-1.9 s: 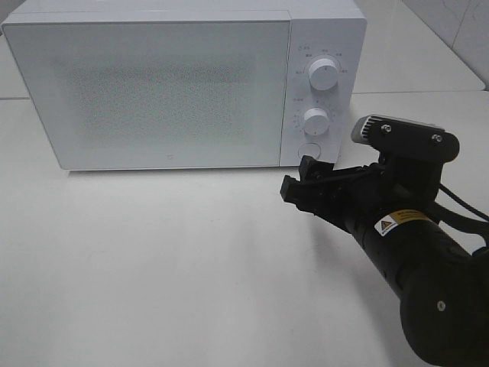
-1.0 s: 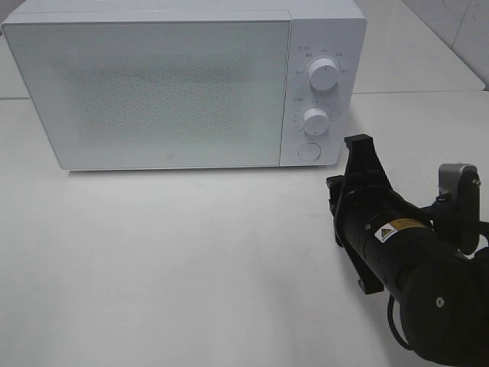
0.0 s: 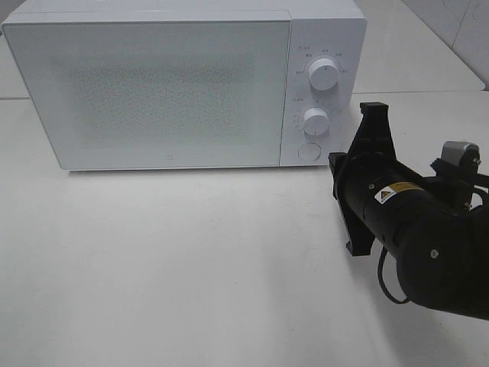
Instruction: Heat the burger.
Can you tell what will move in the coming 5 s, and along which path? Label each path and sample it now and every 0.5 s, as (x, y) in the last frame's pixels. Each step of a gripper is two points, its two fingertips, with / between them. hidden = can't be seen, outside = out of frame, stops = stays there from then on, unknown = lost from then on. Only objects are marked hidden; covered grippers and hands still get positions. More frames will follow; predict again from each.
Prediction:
white microwave door: (155, 95) (155, 95) (155, 95) (155, 95) (155, 95) (155, 95) (155, 95) (134, 122) (112, 149) (96, 167) (96, 167)
right gripper: (336, 156)/(336, 167) (327, 154)/(327, 163) (318, 152)/(318, 160) (307, 152)/(307, 159) (314, 149)/(314, 155) (310, 148)/(310, 154) (306, 148)/(306, 154) stops

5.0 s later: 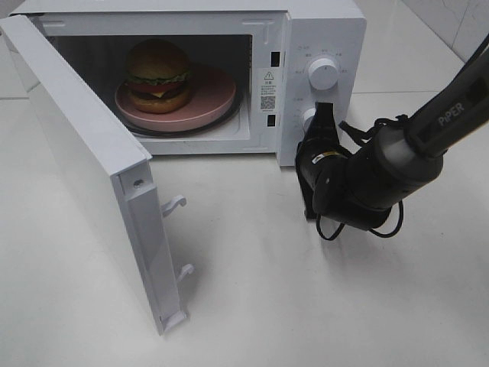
right gripper: (306, 145)/(306, 151) (308, 145)/(308, 151) (307, 156)/(309, 162) (291, 171)/(293, 176) (293, 192)/(294, 197) (302, 193)/(306, 197) (307, 180)/(315, 186) (322, 161)/(330, 164) (326, 163)/(333, 164) (279, 162)/(286, 164) (246, 153)/(253, 154)

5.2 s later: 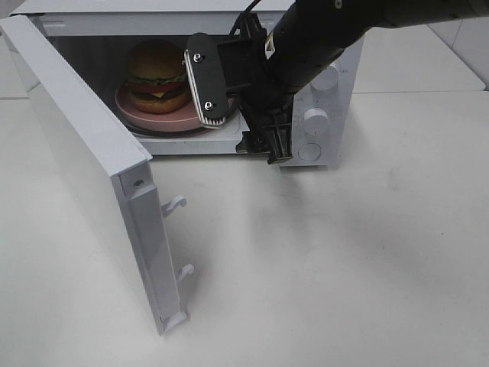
pink plate: (176, 98) (176, 98) (176, 98) (176, 98) (176, 98) (176, 98) (183, 97) (181, 100) (175, 103) (171, 108) (179, 111)
burger: (158, 77) (158, 77) (158, 77) (158, 77) (158, 77) (158, 77) (169, 75) (167, 77) (159, 79) (153, 85) (159, 90)
right gripper: (237, 148)/(244, 150) (221, 147)/(228, 148) (202, 146)/(211, 146) (190, 137)/(196, 145) (188, 117)/(184, 144) (193, 112)/(189, 135) (195, 119)/(193, 129) (194, 124)/(194, 132) (194, 129)/(196, 137) (195, 135)/(198, 143) (208, 138)/(212, 145)

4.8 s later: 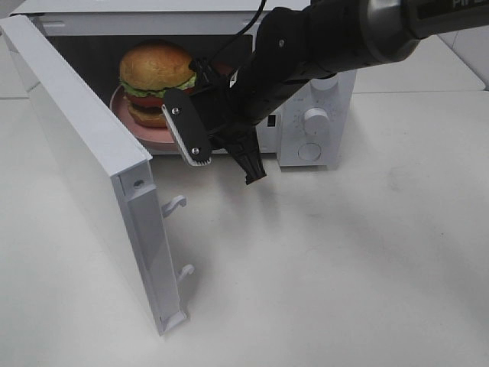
pink plate: (176, 109) (184, 114) (197, 124) (234, 143) (270, 160) (309, 165) (363, 161) (434, 148) (479, 146) hidden hidden
burger: (157, 86) (161, 96) (179, 100) (216, 116) (251, 128) (288, 130) (345, 122) (431, 111) hidden hidden hidden
right gripper: (202, 135)/(206, 143) (217, 141)/(222, 149) (236, 153)/(241, 161) (270, 184)/(276, 197) (302, 209)/(310, 226) (339, 221)/(347, 237) (387, 216)/(394, 233) (444, 193)/(449, 210) outside outside outside

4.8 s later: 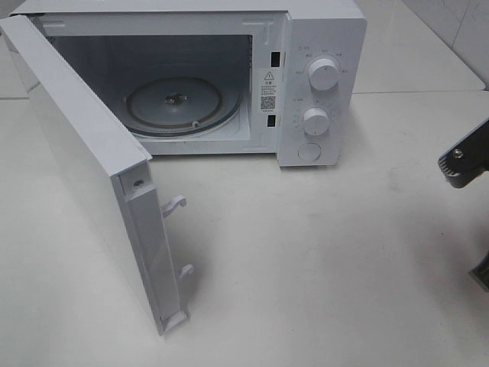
right gripper: outside outside (483, 280)/(478, 292) (479, 278)/(474, 291) (475, 271)/(465, 286) (475, 269)/(456, 286) (475, 289)/(461, 307) outside outside outside outside

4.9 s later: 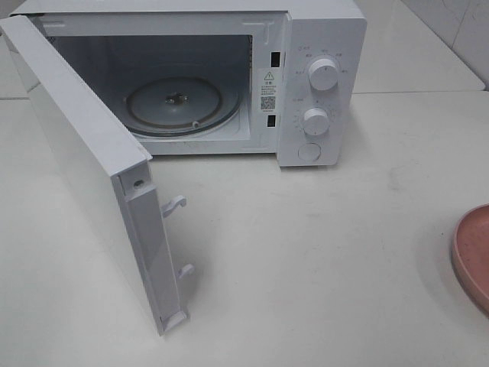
white microwave door: (96, 167) (96, 167) (96, 167) (96, 167) (96, 167) (96, 167) (96, 167) (96, 167) (96, 167) (100, 163) (124, 145)
left gripper: outside outside outside outside outside outside outside outside outside (30, 121)/(36, 130) (89, 115)/(95, 123)

